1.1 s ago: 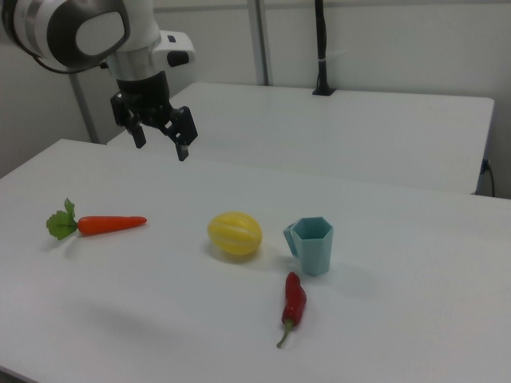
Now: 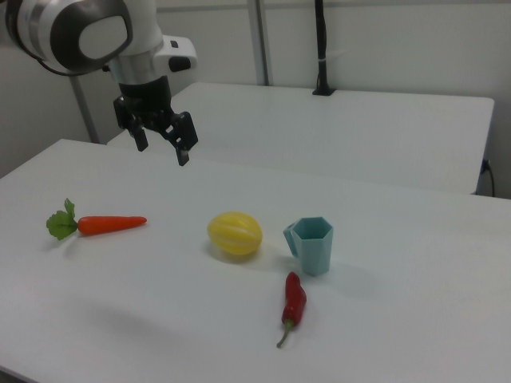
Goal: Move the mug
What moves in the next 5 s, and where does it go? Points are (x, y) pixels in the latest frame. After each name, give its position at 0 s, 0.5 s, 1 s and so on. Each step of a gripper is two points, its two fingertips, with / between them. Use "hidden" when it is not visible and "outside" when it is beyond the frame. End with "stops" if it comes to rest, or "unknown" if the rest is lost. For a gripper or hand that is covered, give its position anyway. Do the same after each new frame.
light blue hexagonal mug: (311, 246) (311, 246) (311, 246) (311, 246) (311, 246) (311, 246) (311, 246) (306, 237) (299, 223) (292, 209) (239, 215)
black two-finger gripper: (142, 150)/(183, 164) (183, 150)/(197, 174) (220, 157)/(215, 188) (247, 180)/(240, 207) (273, 202)/(264, 226) (287, 219)/(279, 236) (291, 230)/(286, 240) (286, 224)/(282, 232) (279, 211)/(275, 220) (271, 199)/(267, 208) (214, 209)/(215, 216)

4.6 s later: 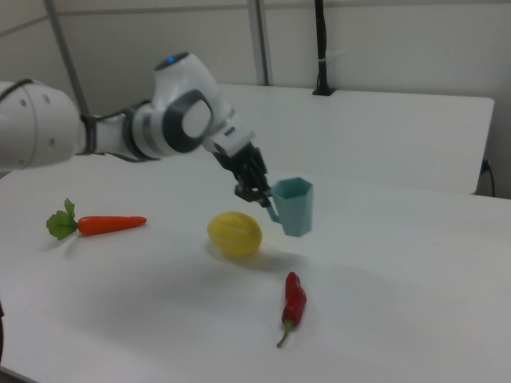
light blue hexagonal mug: (291, 207) (226, 218) (161, 229) (153, 260) (149, 287) (151, 283) (153, 280) stops
black two-finger gripper: (270, 196)/(266, 206) (200, 212)/(202, 219) (131, 228)/(139, 232) (125, 262)/(136, 265) (121, 290)/(138, 293) (117, 285)/(145, 290) (113, 280)/(152, 286) (103, 251)/(149, 261) (84, 179)/(127, 195) (96, 150)/(135, 166) (121, 139)/(157, 154)

